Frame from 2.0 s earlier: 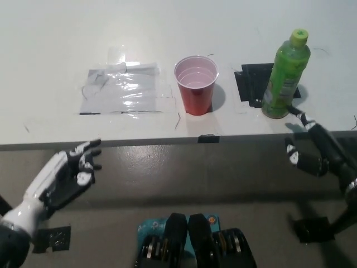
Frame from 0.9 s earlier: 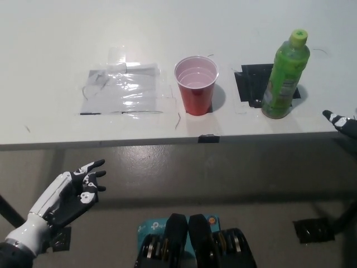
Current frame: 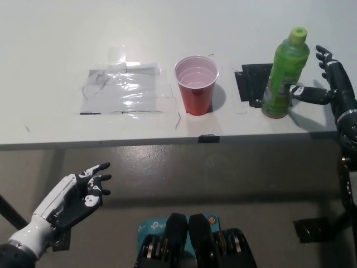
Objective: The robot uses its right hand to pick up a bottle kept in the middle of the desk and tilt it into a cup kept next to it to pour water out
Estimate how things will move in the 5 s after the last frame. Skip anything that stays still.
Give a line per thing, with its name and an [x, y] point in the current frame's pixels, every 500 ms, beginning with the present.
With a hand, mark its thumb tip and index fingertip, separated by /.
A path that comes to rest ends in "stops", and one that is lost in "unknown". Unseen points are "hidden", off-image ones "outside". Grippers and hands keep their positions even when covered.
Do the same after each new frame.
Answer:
green tea bottle: [285, 74] [282, 74] [273, 74] [277, 67] [284, 59] [291, 49] [286, 48] [258, 63] [250, 73] [259, 64] [250, 58]
left robot hand: [97, 178]/[110, 164] [100, 180]/[113, 165] [101, 180]/[115, 166] [104, 181]/[118, 167] [107, 183]/[122, 170] stops
right robot hand: [286, 87]/[317, 47] [273, 89]/[304, 48] [260, 91]/[283, 58] [268, 75]/[288, 59] [278, 65]/[297, 51] [285, 51]/[304, 36] [280, 53]/[296, 31] [253, 73]/[264, 45] [248, 84]/[253, 54] [258, 75]/[260, 42] [252, 73]/[248, 38]

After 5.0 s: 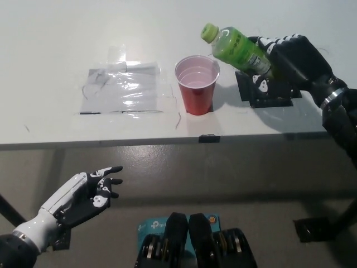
green tea bottle: [250, 59] [254, 54] [241, 42] [245, 42] [239, 41] [244, 39] [245, 44] [248, 50] [242, 61] [245, 68] [251, 73]
left robot hand: [108, 180]/[123, 167] [107, 180]/[122, 167] [107, 179]/[122, 166] [106, 179]/[121, 165] [106, 178]/[120, 164] [106, 178]/[120, 164] [105, 180]/[120, 166] [104, 186]/[119, 173] [105, 187]/[119, 174] [105, 191]/[119, 178] [104, 198]/[119, 185]
right robot hand: [252, 73]/[248, 39] [260, 69]/[250, 35] [250, 57]/[236, 24] [255, 55]/[238, 24] [250, 53]/[231, 23] [255, 50]/[235, 22] [255, 56]/[238, 26] [252, 67]/[246, 31] [240, 74]/[248, 42] [240, 77]/[255, 52] [246, 83]/[263, 58]

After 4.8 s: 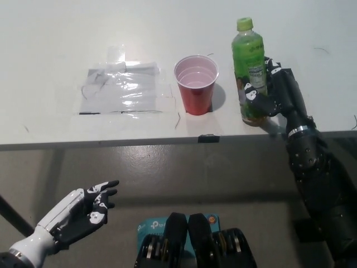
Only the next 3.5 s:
green tea bottle: [250, 73] [254, 73] [258, 76] [270, 76] [280, 71] [278, 70] [285, 70] [290, 70]
left robot hand: [104, 195]/[119, 182] [104, 202]/[118, 189] [104, 203]/[119, 190] [105, 206]/[120, 192] [105, 207]/[120, 193] [104, 209]/[119, 195] [102, 213]/[117, 199] [98, 211]/[112, 197]
right robot hand: [245, 80]/[261, 58] [248, 86]/[266, 58] [250, 87]/[272, 53] [258, 90]/[285, 49] [265, 84]/[297, 28] [263, 83]/[292, 30] [284, 103]/[322, 36] [285, 131]/[329, 65]

